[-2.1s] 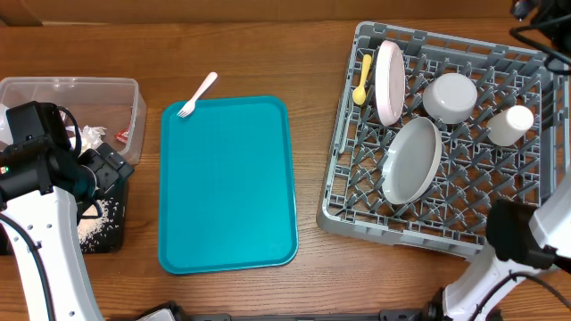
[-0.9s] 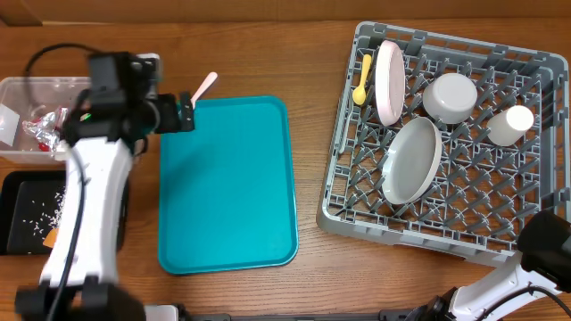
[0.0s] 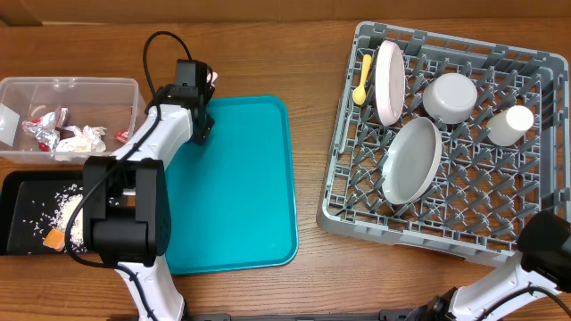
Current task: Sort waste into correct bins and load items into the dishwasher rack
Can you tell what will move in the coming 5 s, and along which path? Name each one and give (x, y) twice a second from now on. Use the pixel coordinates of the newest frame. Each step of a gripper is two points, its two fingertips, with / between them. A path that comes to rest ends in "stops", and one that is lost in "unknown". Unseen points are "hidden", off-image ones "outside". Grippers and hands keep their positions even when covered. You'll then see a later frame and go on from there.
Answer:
white plastic fork: (197, 95) (197, 95) (197, 95) (197, 95) (197, 95) hidden hidden (277, 53) (314, 64) (352, 75) (359, 74)
robot's left gripper: (160, 108)/(193, 128) (177, 105)/(195, 119) (175, 105)/(198, 122) (180, 107)/(194, 119) (182, 110)/(192, 118) (187, 116)/(187, 116) (183, 108)/(184, 108) (254, 88)/(254, 89) (326, 118)/(326, 119) (350, 108)/(350, 108) (361, 109)/(361, 109)

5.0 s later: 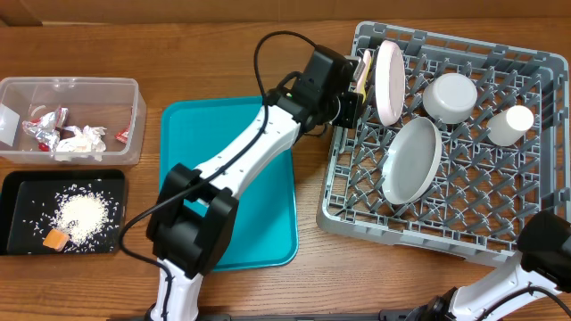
white plastic fork: (359, 74) (358, 81) hidden hidden hidden hidden hidden hidden hidden hidden (349, 130)
grey plate: (411, 160) (411, 160) (411, 160) (411, 160) (411, 160) (410, 160) (418, 167) (427, 173) stops
robot's left gripper: (361, 109)/(361, 109) (356, 108)/(375, 111) (331, 112)/(365, 116) (315, 136)/(342, 141) (317, 155)/(340, 161) (332, 167)/(334, 167) (339, 181)/(349, 182) (350, 197)/(357, 197) (344, 198)/(359, 199) (321, 181)/(339, 183) (223, 172)/(278, 174)

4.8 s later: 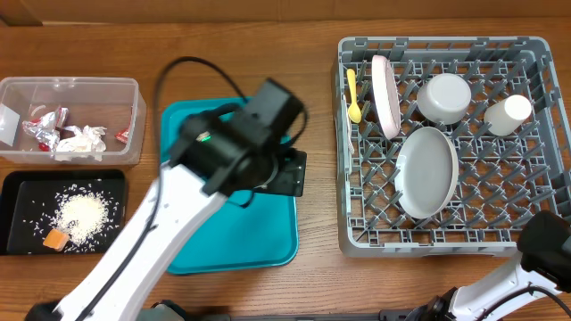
robot's left gripper: (257, 176)/(299, 178) (203, 173)/(260, 175) (219, 143)/(272, 159) (190, 165)/(237, 184) (167, 175)/(217, 187) (157, 186)/(206, 193) stops

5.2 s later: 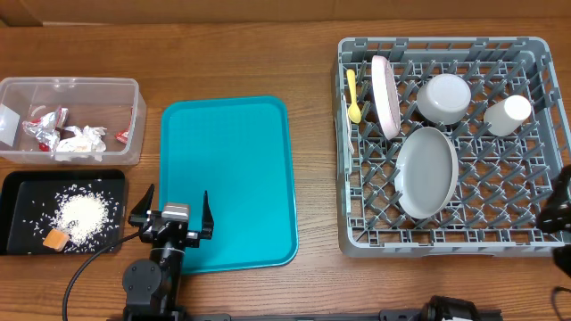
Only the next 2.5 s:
robot's right gripper: (568, 163)/outside (457, 165)/(491, 179) (417, 177)/(452, 178) (422, 175)/(458, 182) stops

